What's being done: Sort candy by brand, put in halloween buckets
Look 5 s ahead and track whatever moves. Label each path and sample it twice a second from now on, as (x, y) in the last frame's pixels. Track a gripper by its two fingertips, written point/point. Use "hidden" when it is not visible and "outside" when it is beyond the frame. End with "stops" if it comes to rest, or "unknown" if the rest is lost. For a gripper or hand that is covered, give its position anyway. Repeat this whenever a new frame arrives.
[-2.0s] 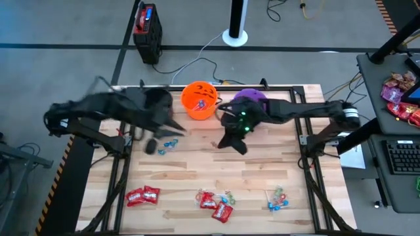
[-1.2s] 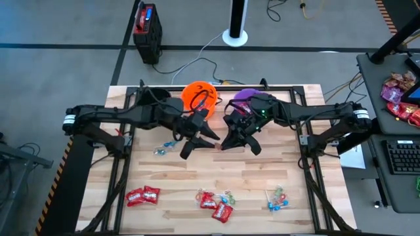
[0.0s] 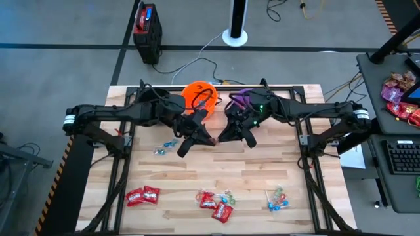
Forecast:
green candy in clear wrapper: (278, 193) (278, 193) (278, 193) (278, 193) (278, 193) (278, 193) (278, 192) (277, 191) (264, 176) (248, 157) (232, 138)
robot's left gripper: (215, 145)/(215, 145) (184, 110)/(184, 110) (147, 92)/(147, 92) (146, 91)/(148, 93) (173, 92)/(174, 94) (180, 94)/(180, 97) (184, 96)/(185, 99) (185, 96)/(186, 99) (186, 95)/(187, 98) (188, 110)/(187, 114) (202, 135)/(199, 138)
robot's right gripper: (219, 140)/(219, 139) (220, 120)/(220, 116) (220, 121)/(220, 117) (221, 123)/(222, 119) (245, 168)/(249, 165) (274, 194)/(281, 191) (277, 190)/(285, 189) (276, 191)/(282, 190) (274, 187)/(277, 187) (249, 169)/(249, 169) (229, 126)/(229, 125)

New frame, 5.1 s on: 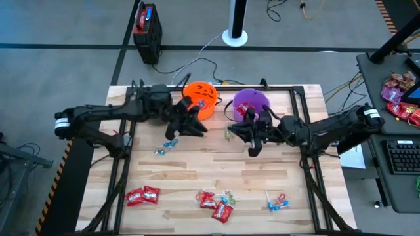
robot's left gripper: (206, 132)/(203, 136) (224, 126)/(219, 131) (229, 129)/(224, 133) (227, 130)/(226, 130) (209, 114)/(209, 114) (174, 84)/(174, 84) (147, 93)/(148, 93) (145, 93)/(149, 96) (169, 93)/(172, 96) (175, 91)/(177, 95) (175, 91)/(177, 95)
robot's right gripper: (228, 126)/(228, 126) (222, 122)/(222, 122) (223, 122)/(223, 121) (222, 119)/(222, 117) (229, 110)/(232, 102) (225, 114)/(228, 106) (220, 118)/(224, 111) (222, 121)/(226, 115) (251, 178)/(257, 174) (263, 196)/(269, 191) (263, 198)/(267, 195)

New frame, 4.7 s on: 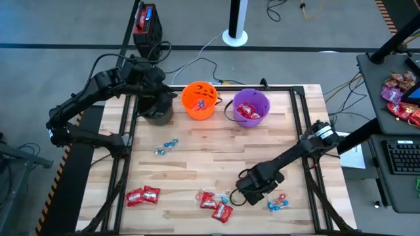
blue lollipop: (270, 203) (268, 203) (250, 175) (214, 108) hidden hidden hidden hidden (201, 105) stops
robot's left gripper: (174, 91)/(177, 95) (175, 91)/(177, 95) (175, 91)/(177, 95) (178, 98)/(180, 102) (178, 102)/(181, 105) (179, 103)/(181, 106) (179, 103)/(181, 106) (178, 104)/(181, 108) (172, 144)/(174, 148) (158, 163)/(158, 168) (159, 151)/(160, 156)
robot's right gripper: (263, 198)/(269, 193) (263, 196)/(264, 195) (245, 176)/(245, 176) (209, 94)/(209, 94) (197, 84)/(197, 84) (195, 87)/(195, 87) (196, 88)/(196, 88) (197, 90)/(198, 89) (207, 105)/(209, 100) (214, 110)/(217, 105) (214, 116)/(217, 111)

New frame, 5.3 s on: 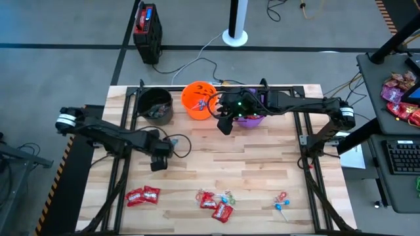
red Skittles packet: (209, 202) (209, 202) (209, 202) (209, 202) (209, 202) (209, 202) (209, 202) (208, 201) (208, 187) (222, 131) (249, 97)
robot's left gripper: (160, 150)/(161, 155) (169, 157)/(169, 157) (178, 138)/(178, 138) (151, 93)/(151, 93) (150, 96)/(151, 97) (165, 98)/(167, 100) (165, 129)/(166, 132) (169, 137)/(170, 141) (171, 141)/(172, 145) (156, 176)/(157, 179) (151, 193)/(154, 195)
robot's right gripper: (214, 117)/(217, 111) (216, 118)/(218, 112) (217, 118)/(219, 113) (216, 120)/(219, 115) (220, 132)/(223, 126) (218, 169)/(220, 162) (214, 205)/(216, 198) (212, 205)/(214, 200) (211, 199)/(211, 199) (229, 130)/(229, 130) (255, 98)/(255, 98)

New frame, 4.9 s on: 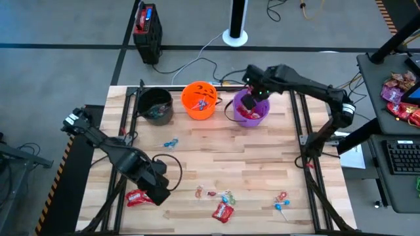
red Skittles packet: (250, 94) (246, 111) stops
red Skittles packet: (151, 195) (151, 195) (151, 195) (150, 195) (150, 197) hidden hidden (183, 184) (203, 169) (213, 164) (214, 164)
robot's left gripper: (151, 191)/(154, 194) (149, 193)/(152, 195) (148, 186)/(155, 188) (149, 186)/(156, 187) (153, 192)/(160, 193) (150, 201)/(157, 202) (160, 202)/(160, 203) (186, 186)/(186, 186) (207, 171)/(207, 171) (211, 167)/(211, 167) (214, 166)/(213, 167)
robot's right gripper: (255, 97)/(255, 97) (253, 101)/(258, 97) (246, 104)/(252, 98) (245, 105)/(251, 100) (246, 105)/(251, 99) (245, 106)/(250, 100) (244, 108)/(249, 102) (237, 130)/(238, 123) (224, 160)/(220, 149) (219, 167)/(215, 158) (218, 161)/(218, 161)

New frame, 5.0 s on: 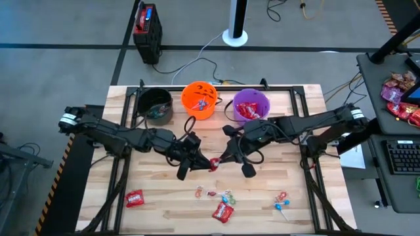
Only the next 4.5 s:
red Skittles packet: (214, 164) (229, 122) (245, 105) (247, 109) stops
robot's left gripper: (214, 166)/(213, 167) (207, 160)/(207, 164) (179, 150)/(183, 154) (172, 151)/(176, 156) (156, 192)/(158, 198) (147, 199)/(150, 204) (169, 188)/(171, 194) (172, 182)/(171, 188) (165, 173)/(165, 178) (164, 169)/(164, 175)
robot's right gripper: (218, 161)/(218, 161) (237, 121)/(237, 121) (253, 99)/(255, 98) (250, 105)/(254, 101) (245, 117)/(249, 112) (239, 142)/(239, 135) (231, 175)/(231, 169) (216, 194)/(217, 187) (217, 198)/(218, 192) (214, 191)/(214, 190)

